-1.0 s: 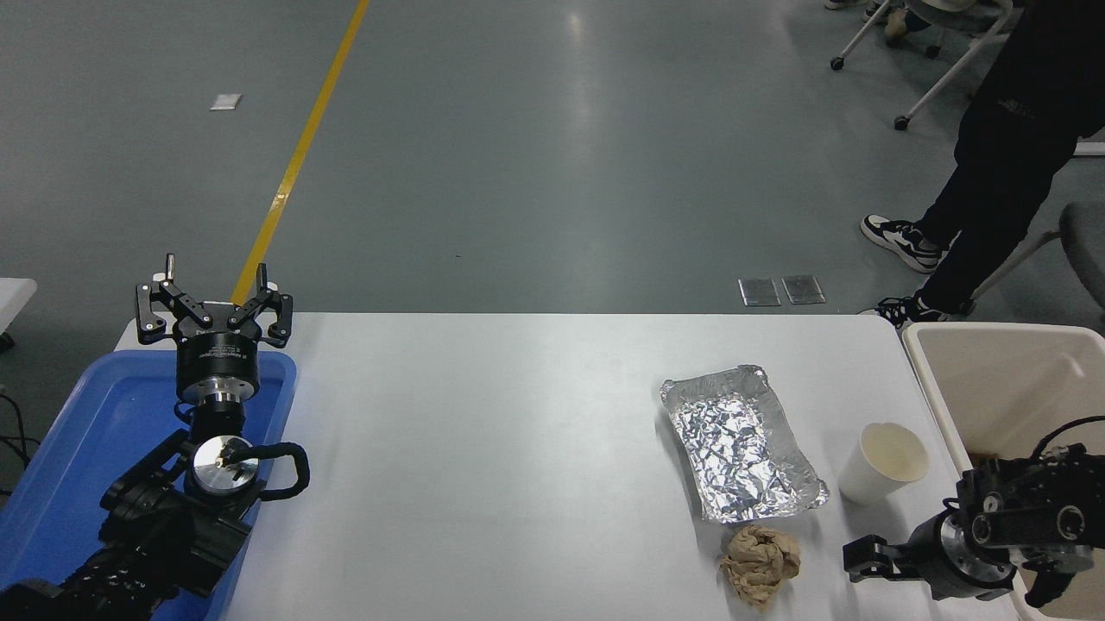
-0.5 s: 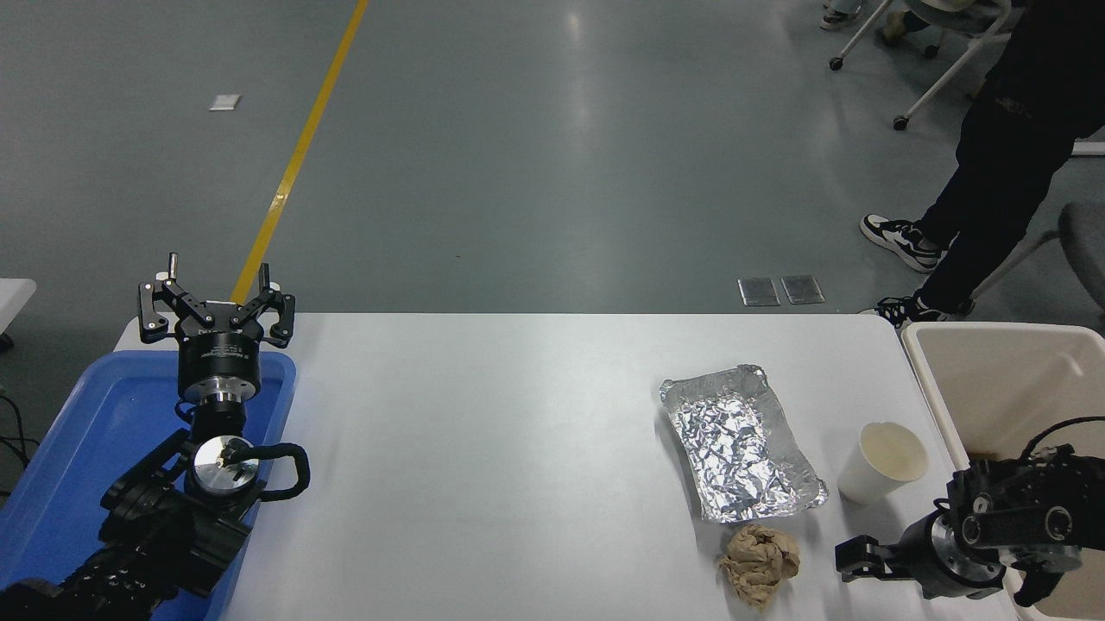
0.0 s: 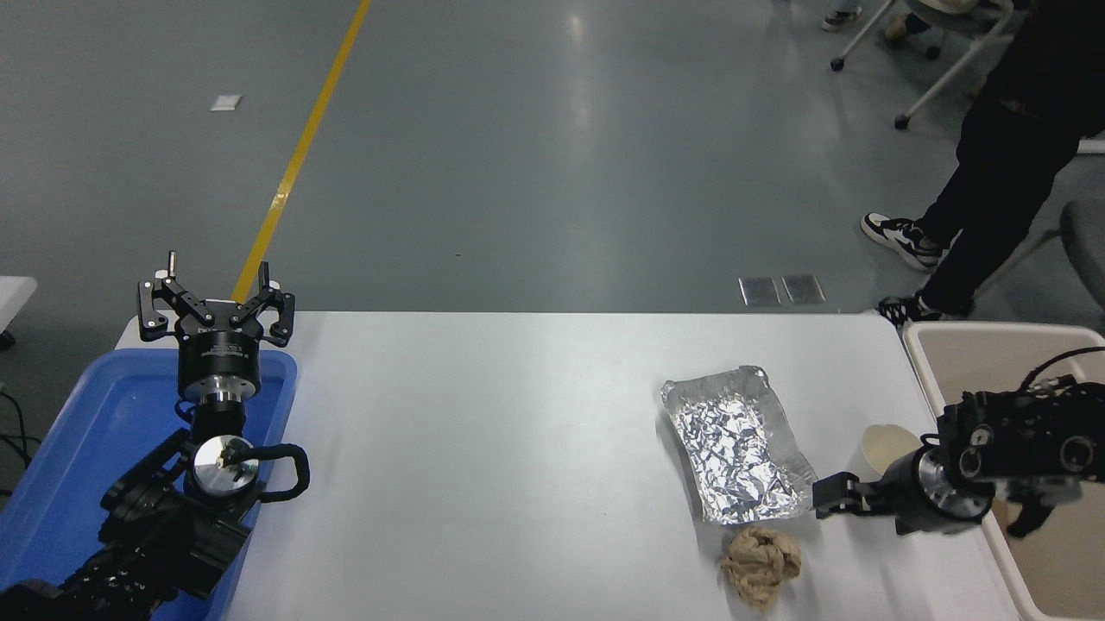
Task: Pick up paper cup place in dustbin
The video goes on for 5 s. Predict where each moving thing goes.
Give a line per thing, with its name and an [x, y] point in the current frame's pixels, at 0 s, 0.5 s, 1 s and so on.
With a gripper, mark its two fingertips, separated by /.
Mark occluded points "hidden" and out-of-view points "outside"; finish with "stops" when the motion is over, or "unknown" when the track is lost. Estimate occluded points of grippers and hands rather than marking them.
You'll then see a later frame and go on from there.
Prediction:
white paper cup: [882, 462] [882, 462] [882, 462] [882, 462] [882, 462] [882, 462] [884, 461] [900, 447] [955, 365] [1037, 253] [1083, 228]
robot's right gripper: [825, 517]/[899, 533] [807, 363]/[888, 376] [744, 283]/[836, 283] [781, 313]/[872, 307] [894, 383]/[983, 376] [908, 436]/[990, 432] [916, 457]/[933, 457] [930, 446]/[930, 446] [986, 373]/[986, 373] [1068, 240]/[1068, 240] outside

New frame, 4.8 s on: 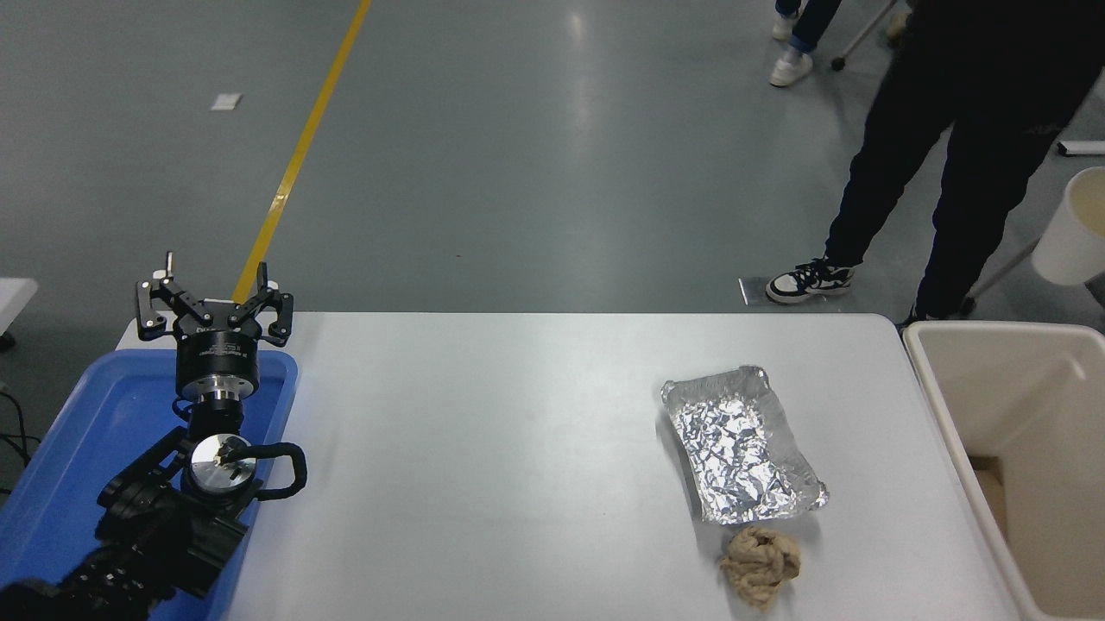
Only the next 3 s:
white paper cup: [1083, 228] hidden [1055, 464] hidden hidden hidden hidden
robot's right gripper: outside outside outside [1045, 460]/outside [1090, 369]/outside [963, 306]/[1053, 326] [844, 360]/[933, 363]

